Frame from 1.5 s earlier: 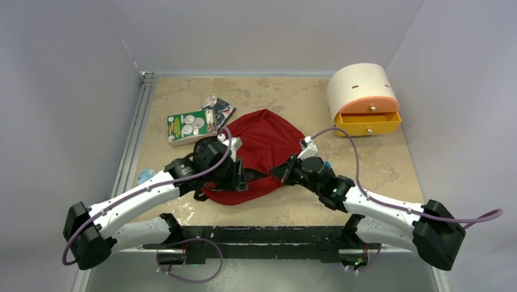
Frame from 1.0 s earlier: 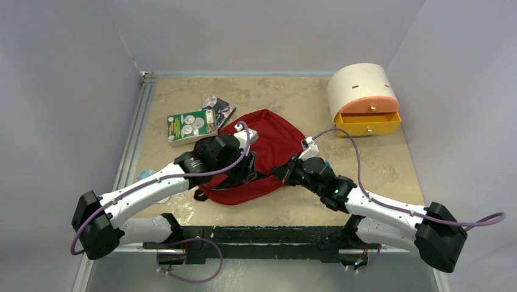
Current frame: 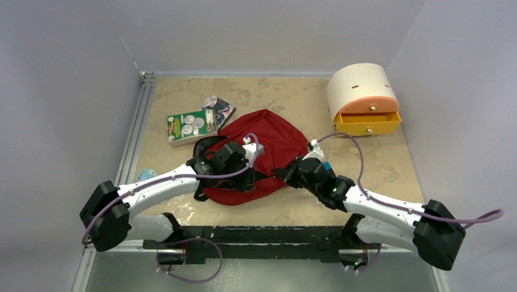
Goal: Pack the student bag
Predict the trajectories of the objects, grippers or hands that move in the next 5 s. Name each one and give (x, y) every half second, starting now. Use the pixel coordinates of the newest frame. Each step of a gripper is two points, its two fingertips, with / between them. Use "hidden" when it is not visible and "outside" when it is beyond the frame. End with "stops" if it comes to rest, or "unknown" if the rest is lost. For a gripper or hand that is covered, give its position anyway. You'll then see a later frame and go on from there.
robot's left gripper: (254, 187)/(254, 187) (253, 186)/(254, 186) (244, 181)/(250, 182) (219, 186)/(226, 184) (194, 193)/(203, 186) (195, 192)/(203, 185) (194, 192)/(210, 180) (196, 187)/(213, 175) (195, 188)/(210, 175) (200, 188)/(211, 181) (202, 187)/(209, 182)
robot's right gripper: (278, 172)/(278, 172) (278, 171)/(278, 171) (276, 159)/(287, 161) (253, 161)/(263, 148) (235, 184)/(235, 165) (235, 182)/(234, 171) (235, 180)/(235, 180) (237, 178)/(237, 178) (240, 169)/(240, 169) (245, 160)/(245, 160) (259, 150)/(259, 150)

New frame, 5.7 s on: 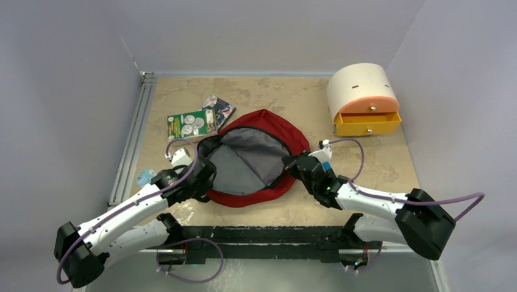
robot's left gripper: (203, 187)/(208, 183) (207, 185)/(215, 182) (218, 166)/(229, 163) (229, 157)/(236, 156) (232, 143)/(236, 143) (240, 134)/(242, 133) (241, 134)/(243, 134) (243, 108)/(251, 107) (215, 125)/(224, 123) (199, 145)/(209, 142) (199, 154)/(210, 150)
robot's right gripper: (284, 158)/(284, 158) (285, 159)/(287, 161) (286, 158)/(289, 160) (286, 159)/(288, 160) (286, 158)/(288, 160) (288, 161)/(290, 162) (291, 155)/(295, 157) (286, 147)/(293, 149) (283, 147)/(292, 149) (273, 155)/(286, 157) (256, 143)/(272, 146)

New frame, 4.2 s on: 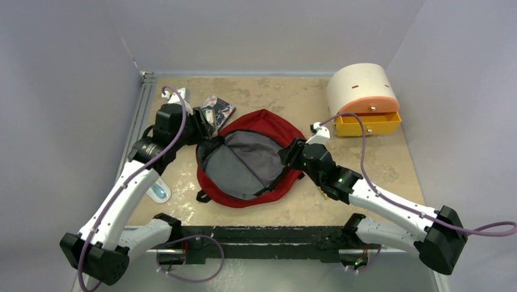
green paperback book: (192, 127) (192, 127) (192, 127) (192, 127) (192, 127) (192, 127) (192, 127) (192, 127) (192, 126) (194, 124) (212, 116)
robot's left gripper: (203, 131)/(213, 129) (198, 152)/(208, 148) (203, 151)/(214, 147) (184, 122)/(198, 114) (171, 126)/(180, 118) (173, 132)/(179, 127) (177, 141)/(181, 137) (177, 141)/(181, 137) (178, 141)/(181, 138) (177, 137)/(182, 133) (170, 107)/(180, 99)
robot's right gripper: (280, 151)/(290, 153) (268, 152)/(282, 155) (245, 136)/(262, 138) (218, 116)/(234, 115) (212, 113)/(226, 114) (205, 114)/(218, 114) (206, 118)/(218, 118) (202, 119)/(214, 120) (207, 123)/(210, 123) (207, 118)/(210, 118) (225, 111)/(227, 109)

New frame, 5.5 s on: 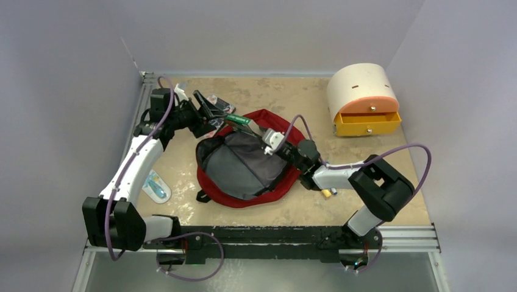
green paperback book: (238, 122) (243, 133) (246, 139) (243, 139) (245, 134) (247, 135) (247, 138) (248, 140) (249, 135) (249, 132) (253, 136)
robot's left gripper: (216, 126)/(226, 113) (225, 133)/(235, 119) (227, 147)/(236, 133) (231, 147)/(236, 140) (236, 138)/(238, 135) (237, 135)/(239, 134) (238, 136)/(240, 136) (240, 142)/(241, 143) (241, 134)/(242, 137) (239, 129)/(242, 134) (241, 126)/(242, 128)
robot's right gripper: (253, 129)/(255, 126) (254, 145)/(255, 141) (252, 149)/(253, 146) (249, 152)/(250, 149) (252, 153)/(254, 148) (261, 158)/(269, 146) (265, 139)/(279, 127) (255, 136)/(270, 125) (253, 144)/(258, 134) (256, 143)/(257, 140) (258, 146)/(259, 143)

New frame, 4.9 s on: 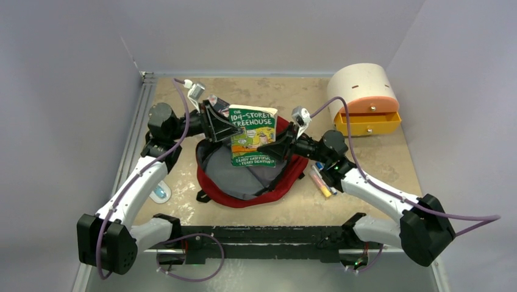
green paperback book: (253, 136) (254, 138) (253, 141) (253, 139) (253, 132) (255, 131) (256, 135) (250, 139) (244, 142) (242, 146) (249, 149)
robot's left gripper: (240, 125)/(242, 129) (242, 127)/(242, 130) (241, 131)/(241, 134) (240, 129)/(240, 132) (239, 122)/(239, 125) (239, 116)/(240, 121) (234, 107)/(236, 123) (236, 117)/(235, 133) (242, 125)/(243, 136) (242, 131)/(244, 140) (244, 139)/(245, 148)
robot's right gripper: (258, 146)/(259, 142) (257, 148)/(261, 137) (257, 139)/(261, 125) (256, 145)/(257, 134) (255, 148)/(255, 139) (257, 147)/(258, 143) (263, 150)/(264, 145) (259, 155)/(259, 151) (253, 154)/(253, 150) (254, 154)/(253, 150) (260, 159)/(259, 155)

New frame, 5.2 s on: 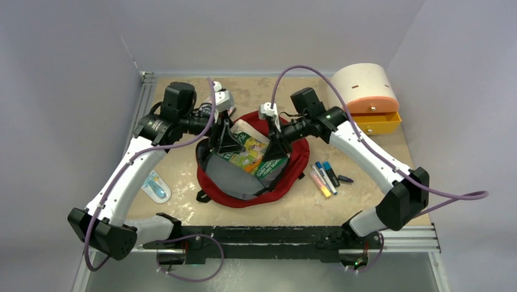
green paperback book: (252, 150) (255, 149) (255, 149) (255, 149) (254, 149) (252, 149) (239, 152) (228, 157) (226, 157) (225, 157) (216, 151)
robot's left gripper: (244, 138)/(246, 148) (245, 139)/(246, 148) (246, 141)/(247, 147) (247, 141)/(248, 145) (248, 142)/(249, 146) (245, 142)/(248, 144) (231, 145)/(235, 145) (221, 154)/(225, 153) (219, 154)/(224, 153) (218, 154)/(223, 152) (205, 149)/(210, 147)
robot's right gripper: (262, 157)/(262, 154) (268, 158)/(267, 154) (266, 156)/(265, 152) (266, 155)/(266, 152) (265, 145)/(270, 131) (288, 103)/(304, 88) (321, 23)/(329, 35) (327, 21)/(335, 36) (321, 27)/(330, 40) (319, 28)/(329, 40) (288, 96)/(309, 100)

